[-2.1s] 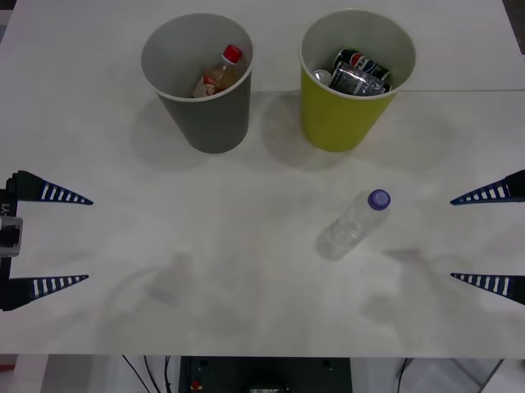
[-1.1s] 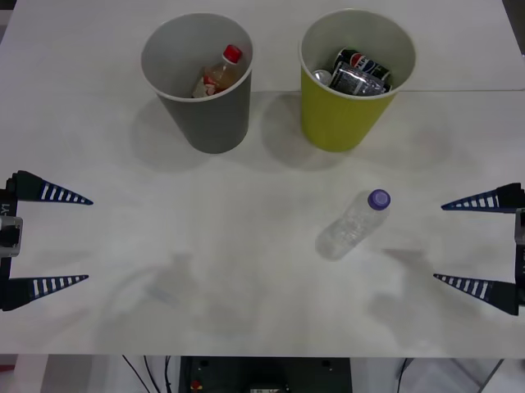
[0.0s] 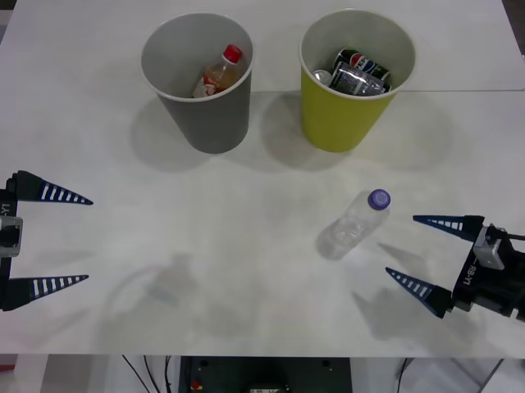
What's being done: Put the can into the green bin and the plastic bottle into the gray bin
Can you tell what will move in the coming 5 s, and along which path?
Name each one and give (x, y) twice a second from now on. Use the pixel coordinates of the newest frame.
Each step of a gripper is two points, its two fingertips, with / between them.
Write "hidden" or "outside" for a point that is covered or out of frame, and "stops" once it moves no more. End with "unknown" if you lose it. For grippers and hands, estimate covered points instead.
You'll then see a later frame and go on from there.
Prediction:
clear plastic bottle with purple cap: (352, 227) (352, 227) (352, 227) (351, 228) (353, 228) (358, 225) (369, 219) (376, 211) (371, 194) (368, 156) (344, 106)
robot's right gripper: (389, 267)/(414, 220) (366, 252)/(394, 212) (345, 240)/(374, 202) (330, 232)/(357, 196) (337, 218)/(344, 210) (341, 216)/(346, 210) (352, 219)/(357, 212) (352, 213)/(358, 207) (348, 201)/(354, 195) (349, 168)/(354, 159) (327, 118)/(332, 109)

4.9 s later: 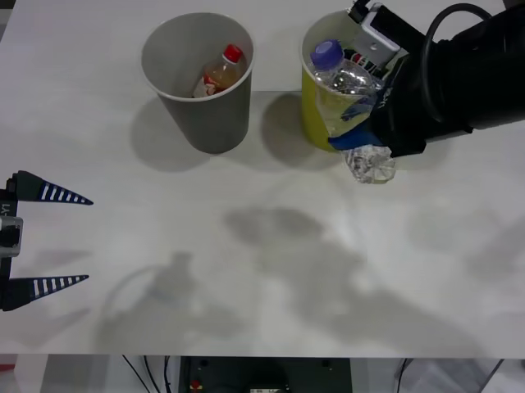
clear plastic bottle with purple cap: (351, 114) (295, 52) (259, 36) (227, 30) (195, 25) (221, 81) (215, 101) stops
robot's right gripper: (331, 128)/(337, 119) (277, 60)/(283, 51) (219, 21)/(225, 13) (176, 12)/(183, 5) (161, 21)/(177, 4) (166, 22)/outside (240, 47)/(266, 1) (316, 127)/(329, 65) (369, 195)/(371, 126) (410, 260)/(407, 188) (441, 296)/(441, 224)

